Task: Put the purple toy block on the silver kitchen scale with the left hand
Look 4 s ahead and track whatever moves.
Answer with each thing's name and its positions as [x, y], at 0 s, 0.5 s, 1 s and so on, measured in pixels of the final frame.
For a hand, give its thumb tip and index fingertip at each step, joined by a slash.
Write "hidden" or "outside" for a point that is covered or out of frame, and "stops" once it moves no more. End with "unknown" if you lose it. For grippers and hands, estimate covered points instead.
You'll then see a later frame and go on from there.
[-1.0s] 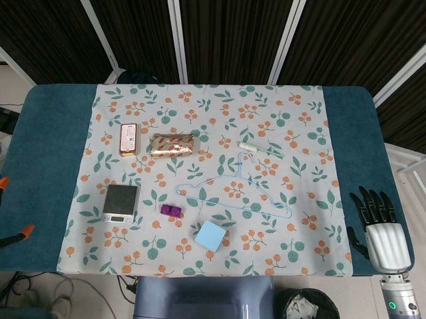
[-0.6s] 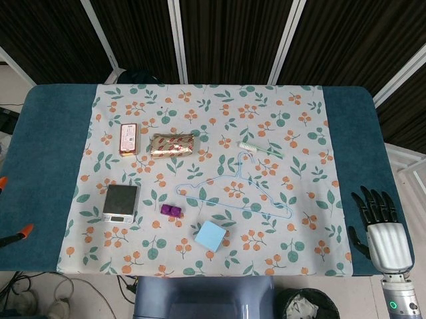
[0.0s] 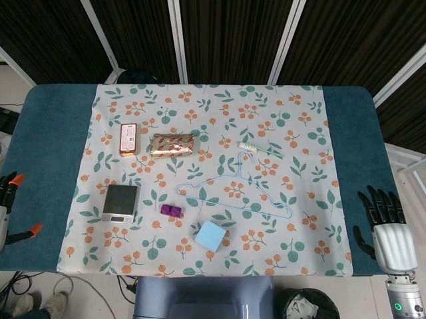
purple toy block: [171, 211] [171, 211] [171, 211] [171, 211] [171, 211] [167, 208] [146, 197] [112, 197] [118, 197]
left hand: [42, 225]/[23, 175] [91, 212]/[102, 164] [135, 219]/[152, 180] [157, 221]/[175, 190] [166, 221]/[181, 198] [164, 217]/[177, 198] [144, 207]/[154, 186] [106, 210]/[117, 185] [110, 212]/[124, 183]
right hand: [355, 226]/[358, 192] [353, 226]/[355, 192] [355, 226]/[357, 192] [359, 225]/[362, 191] [362, 224]/[367, 189] [363, 223]/[368, 189] [361, 223]/[367, 189] [352, 225]/[355, 191] [355, 224]/[358, 190]

